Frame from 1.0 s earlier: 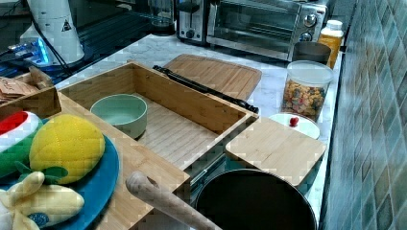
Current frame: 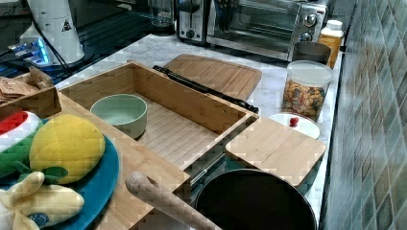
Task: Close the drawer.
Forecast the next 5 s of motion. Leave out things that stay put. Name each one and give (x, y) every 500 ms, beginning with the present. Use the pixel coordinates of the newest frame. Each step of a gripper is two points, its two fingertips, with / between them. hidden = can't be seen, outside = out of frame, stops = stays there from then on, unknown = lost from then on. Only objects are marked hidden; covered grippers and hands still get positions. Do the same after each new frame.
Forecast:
wooden drawer with black handle: (156, 119) (156, 119) (156, 119) (156, 119) (156, 119) (152, 121) (141, 127) (118, 141) (89, 159) (67, 173) (67, 173)
light green bowl: (119, 116) (119, 116) (119, 116) (119, 116) (119, 116) (114, 119) (101, 125) hidden hidden hidden hidden
black robot gripper: outside outside outside (213, 90)/(216, 89) (210, 93)/(213, 91) (206, 96)/(209, 94) (198, 102)/(201, 100) (180, 114)/(184, 112) (159, 128)/(163, 126) (141, 140)/(146, 137) (141, 140)/(146, 137)

